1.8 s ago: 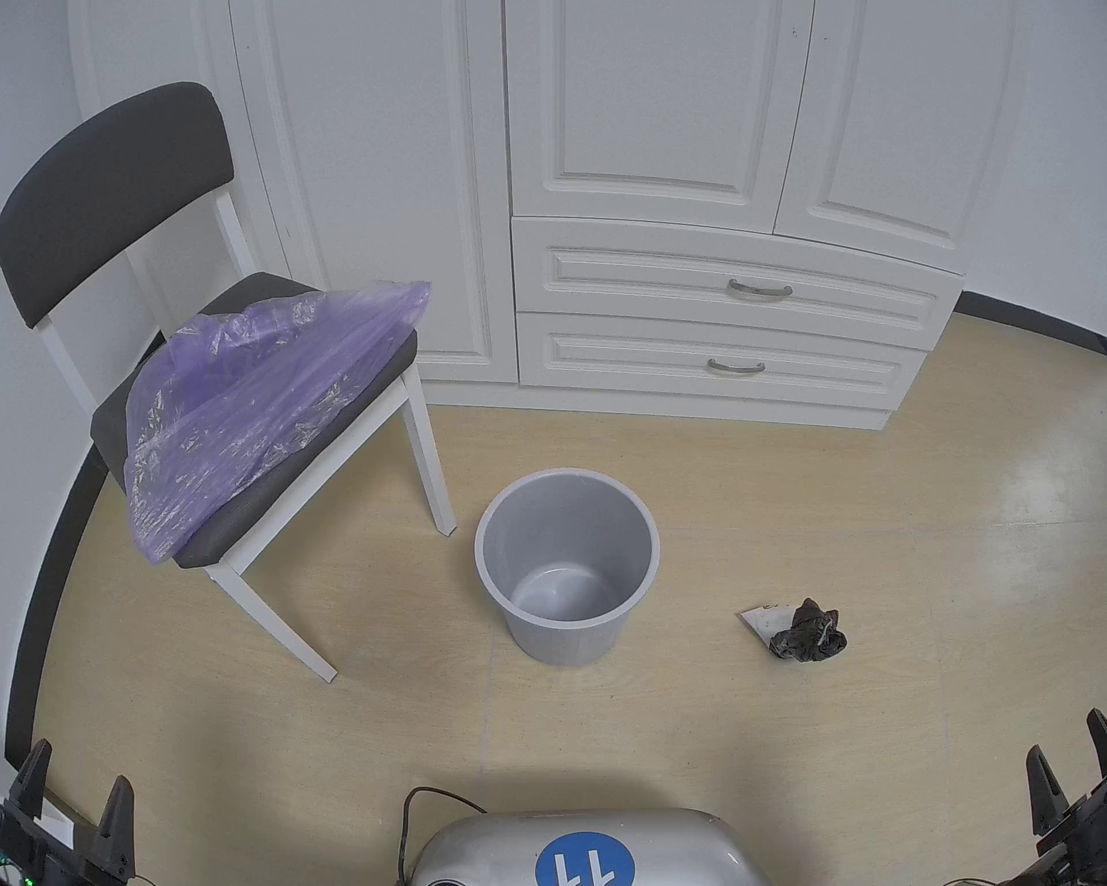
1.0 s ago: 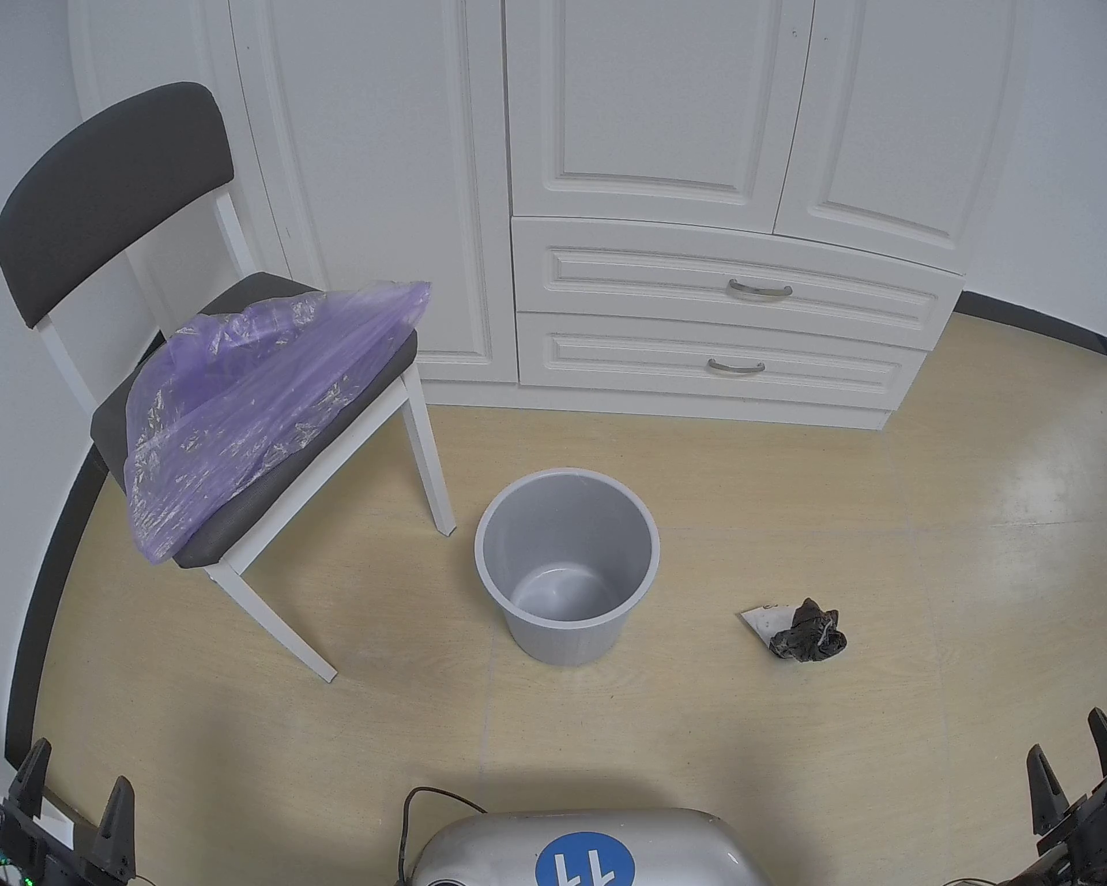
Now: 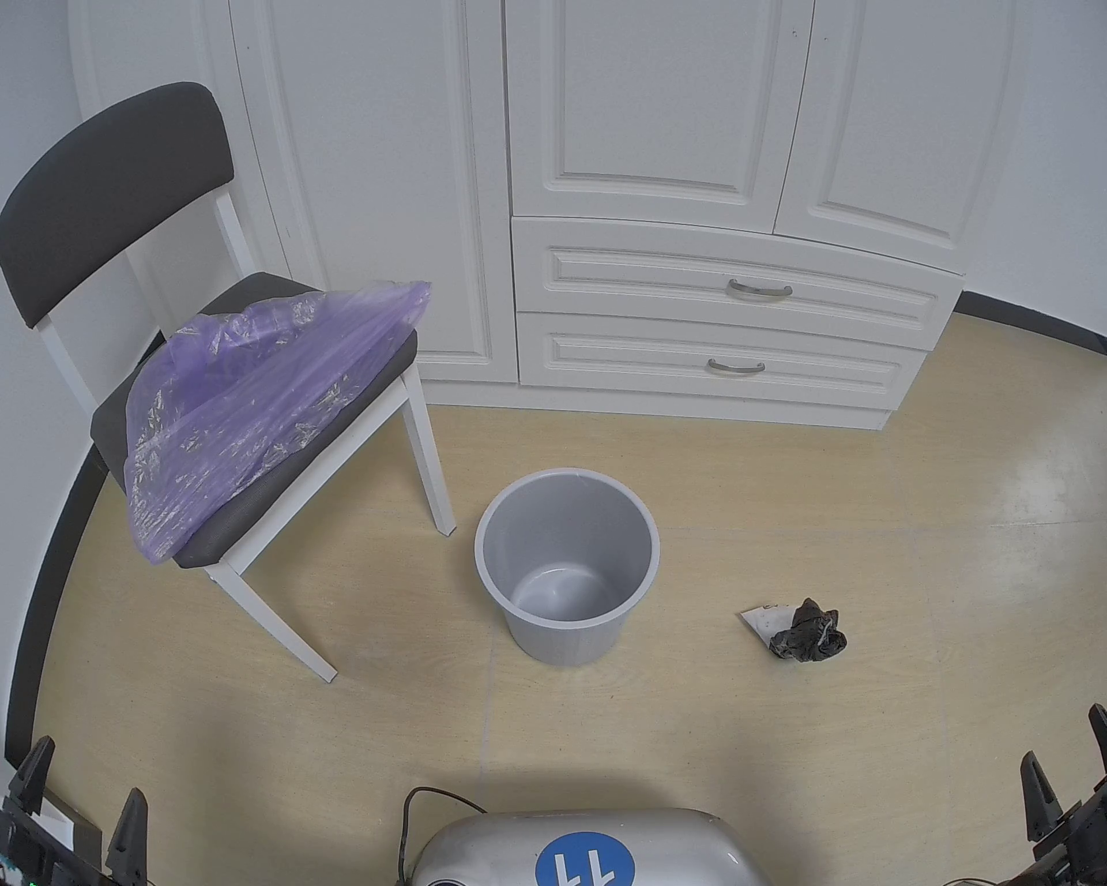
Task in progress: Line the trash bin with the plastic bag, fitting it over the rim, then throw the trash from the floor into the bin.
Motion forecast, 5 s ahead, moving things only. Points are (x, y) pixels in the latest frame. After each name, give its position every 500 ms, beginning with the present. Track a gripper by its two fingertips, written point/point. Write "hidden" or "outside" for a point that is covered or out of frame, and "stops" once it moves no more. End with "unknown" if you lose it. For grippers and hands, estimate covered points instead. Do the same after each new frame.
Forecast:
robot's left gripper: (50, 740)/(134, 788) (49, 743)/(126, 781) outside/(40, 731) (6, 606)/(82, 642) (62, 516)/(147, 566) (106, 457)/(187, 519) (139, 432)/(216, 496) (170, 432)/(243, 495) (148, 439)/(218, 499) (135, 397)/(204, 457) (141, 414)/(210, 475)
robot's right gripper: (1030, 755)/(1092, 710) (1085, 699)/outside (1095, 695)/outside (1066, 593)/outside (944, 475)/(1005, 473) (789, 503)/(850, 500) (736, 594)/(800, 563) (730, 610)/(795, 576) (735, 603)/(800, 570) stops

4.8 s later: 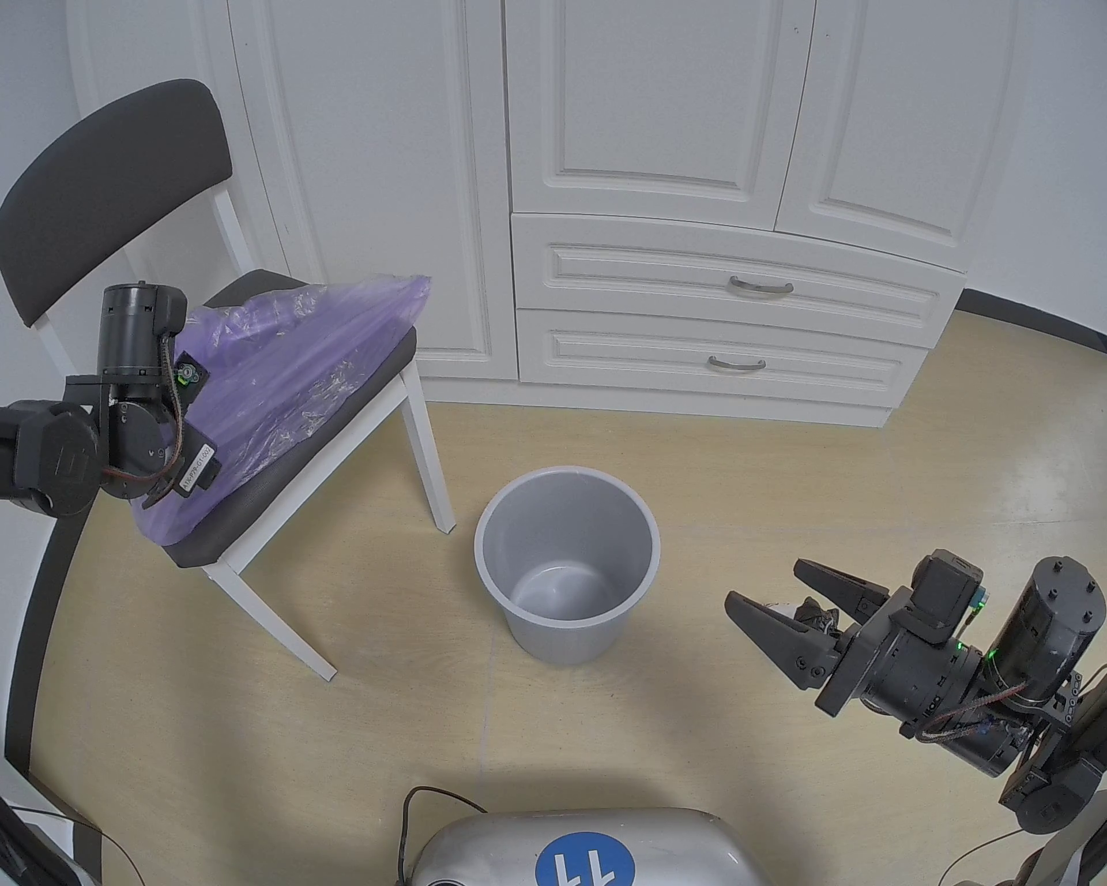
purple plastic bag: (258, 388) (258, 387) (258, 384) (261, 372) (264, 364) (272, 365) (270, 367) (271, 365) (272, 362) (273, 357) (279, 354)
robot's left gripper: (133, 397)/(203, 455) (146, 428)/(214, 488) (139, 425)/(205, 481) (126, 388)/(194, 443) (115, 370)/(183, 422) (137, 372)/(207, 420) (129, 375)/(198, 422) (126, 381)/(194, 426) (135, 378)/(202, 422) (171, 396)/(184, 405) (203, 393)/(208, 395)
robot's right gripper: (734, 601)/(799, 568) (736, 604)/(801, 565) (738, 604)/(802, 565) (738, 604)/(802, 566) (737, 616)/(803, 573) (739, 616)/(805, 573) (740, 614)/(806, 572) (742, 613)/(808, 571) (745, 607)/(811, 567) (751, 600)/(817, 563) (772, 580)/(843, 535)

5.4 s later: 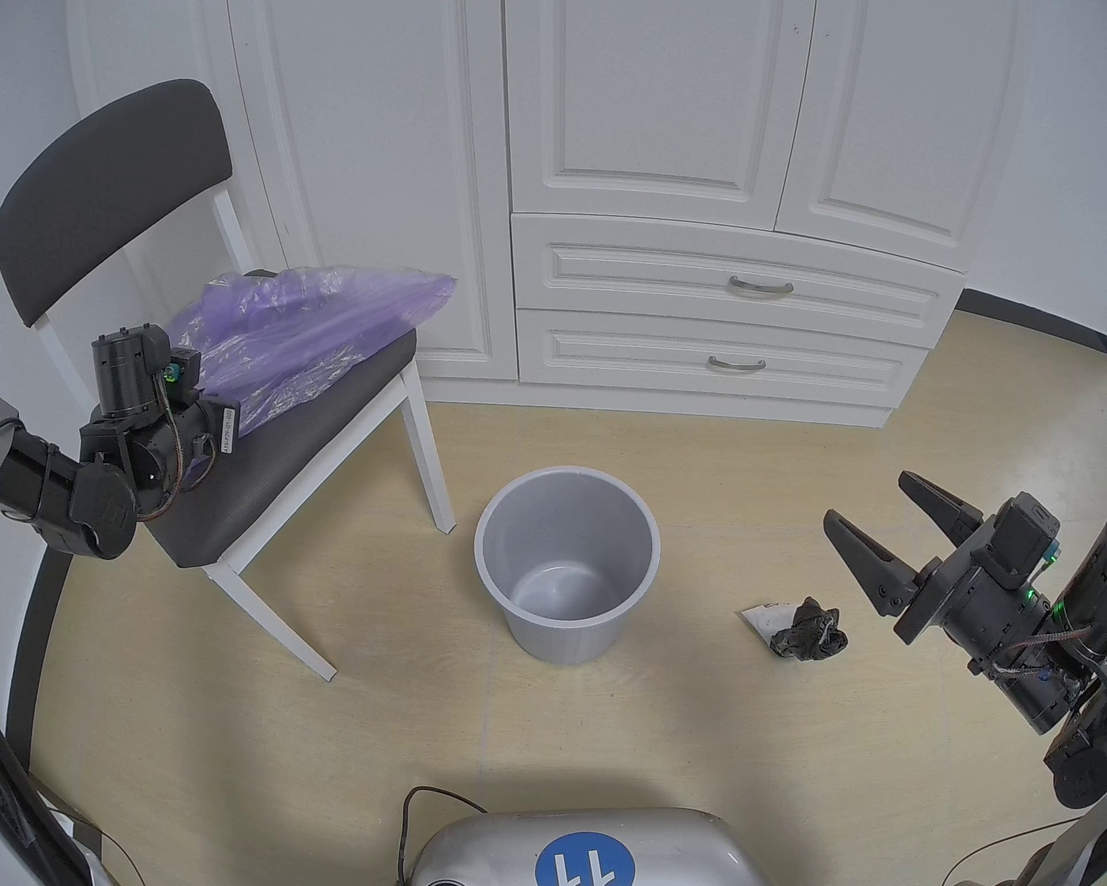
purple plastic bag: (280, 353) (284, 369) (284, 367) (284, 390) (285, 414) (291, 436) (295, 479) (300, 527) (333, 516) (410, 420) (467, 337)
robot's left gripper: (206, 395)/(210, 396) (180, 400)/(185, 400) (170, 415)/(174, 416) (194, 430)/(198, 431) (173, 450)/(178, 450) (214, 408)/(219, 408) (202, 475)/(207, 475) (208, 406)/(213, 406) (281, 295)/(286, 294) (330, 155)/(336, 152) (320, 140)/(326, 137)
robot's right gripper: (832, 518)/(903, 480) (832, 526)/(905, 482) (831, 529)/(905, 484) (843, 518)/(916, 471) (842, 523)/(916, 473) (839, 524)/(913, 473) (845, 524)/(919, 473) (835, 533)/(910, 482) (780, 537)/(871, 494) (658, 636)/(755, 587) (559, 637)/(651, 631)

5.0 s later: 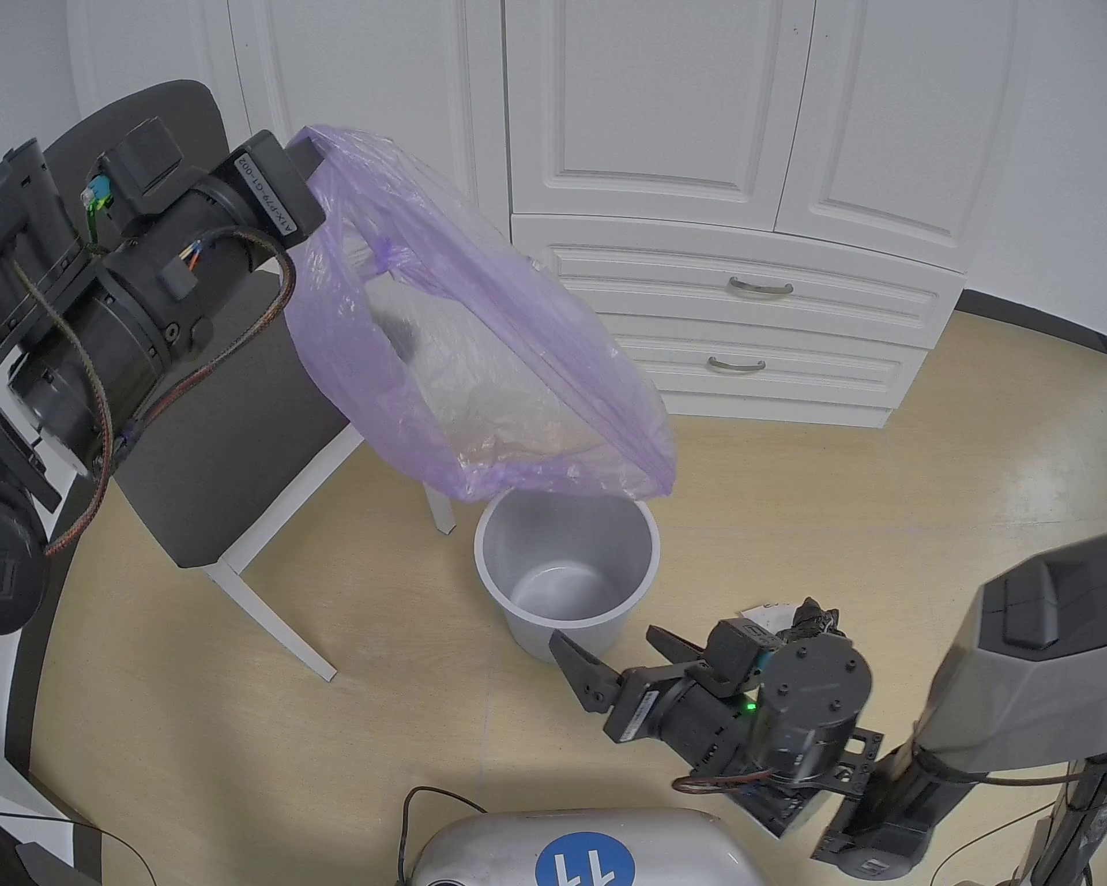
purple plastic bag: (467, 337) (434, 303) (400, 348) (388, 386) (423, 380) (438, 361) (429, 350) (427, 365) (427, 369) (426, 362) (456, 366)
robot's left gripper: (320, 140)/(326, 137) (286, 104)/(292, 100) (299, 106)/(304, 102) (321, 113)/(327, 109) (325, 106)/(331, 102) (324, 105)/(330, 100) (334, 88)/(340, 84) (337, 92)/(344, 87) (336, 91)/(342, 87) (336, 90)/(342, 85) (347, 106)/(353, 102)
robot's right gripper: (559, 637)/(651, 631) (542, 589)/(626, 610) (542, 579)/(627, 601) (550, 558)/(633, 583) (600, 507)/(676, 541) (618, 483)/(693, 519) (594, 499)/(672, 532) (605, 489)/(682, 524) (604, 498)/(682, 531) (622, 514)/(656, 528) (656, 493)/(660, 495)

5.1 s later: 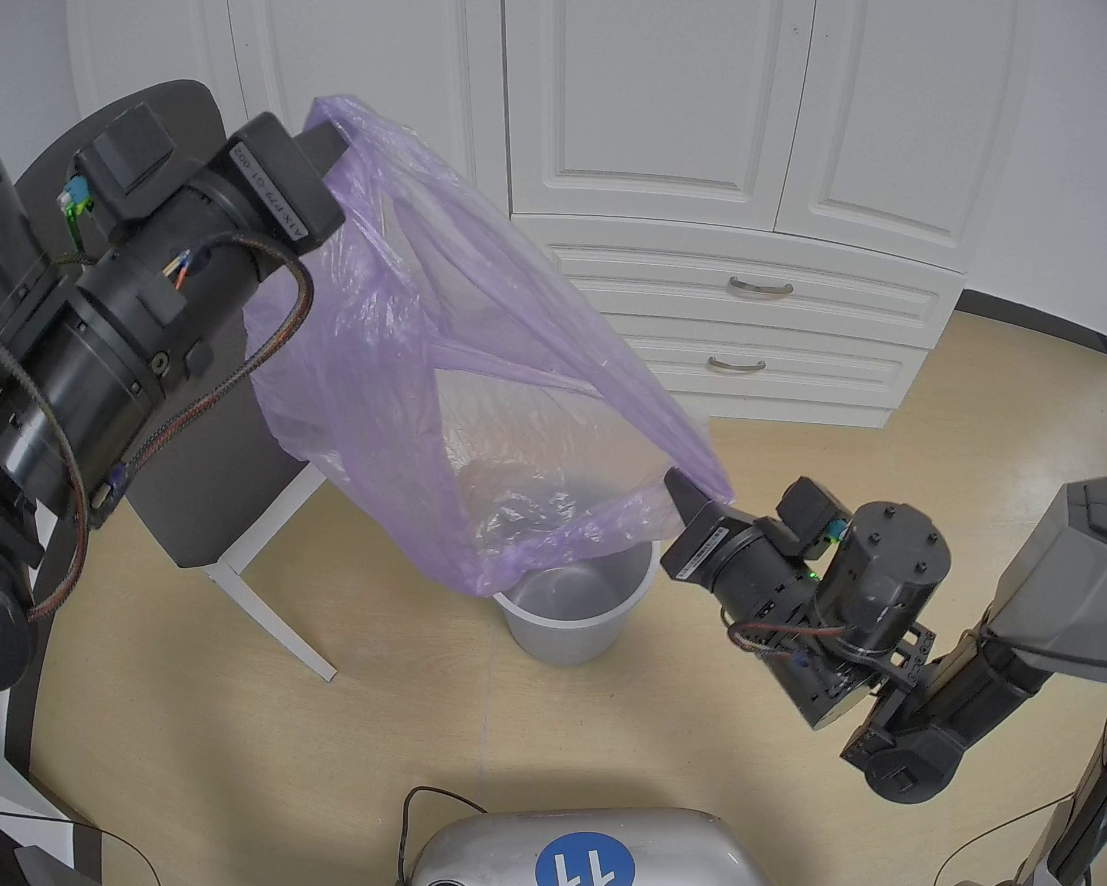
purple plastic bag: (462, 367) (593, 427) (626, 429) (626, 415) (592, 469) (567, 495) (568, 473) (557, 453) (530, 465) (498, 430) (467, 395)
robot's left gripper: (351, 124)/(357, 120) (402, 272)/(408, 270) (418, 345)/(423, 344) (388, 363)/(393, 363) (347, 342)/(352, 342) (323, 338)/(328, 338) (311, 335)/(316, 335) (307, 333)/(312, 333) (407, 308)/(413, 309) (447, 251)/(453, 250) (420, 186)/(427, 183)
robot's right gripper: (672, 475)/(676, 477) (777, 396)/(782, 397) (846, 315)/(849, 320) (873, 300)/(877, 304) (851, 452)/(856, 452) (850, 503)/(855, 502) (861, 510)/(866, 508) (868, 510)/(872, 508) (834, 460)/(838, 459) (730, 543)/(735, 542) (606, 648)/(663, 631)

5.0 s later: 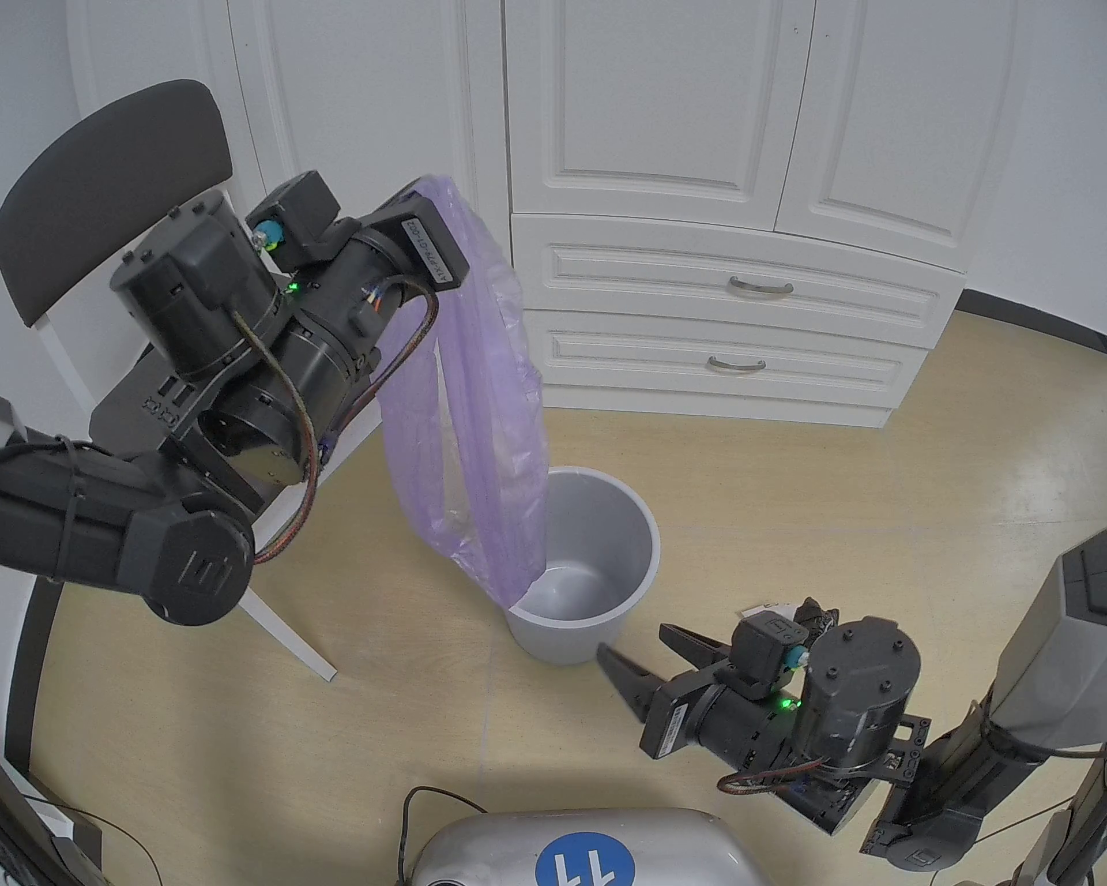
purple plastic bag: (467, 395) (470, 356) (463, 362) (459, 364) (472, 336) (474, 312) (474, 308) (485, 319) (535, 377) (588, 455) (605, 446)
robot's left gripper: (420, 186)/(427, 183) (401, 139)/(407, 136) (412, 119)/(420, 115) (421, 118)/(429, 115) (404, 103)/(411, 99) (380, 87)/(387, 82) (374, 78)/(381, 74) (372, 79)/(379, 74) (400, 192)/(408, 190) (400, 330)/(406, 330) (354, 361)/(359, 360)
robot's right gripper: (606, 648)/(663, 631) (532, 701)/(623, 677) (483, 662)/(571, 664) (452, 639)/(541, 648) (553, 502)/(638, 527) (621, 451)/(694, 480) (634, 451)/(705, 480) (654, 459)/(687, 473) (708, 408)/(713, 410) (785, 453)/(790, 453) (858, 454)/(863, 453)

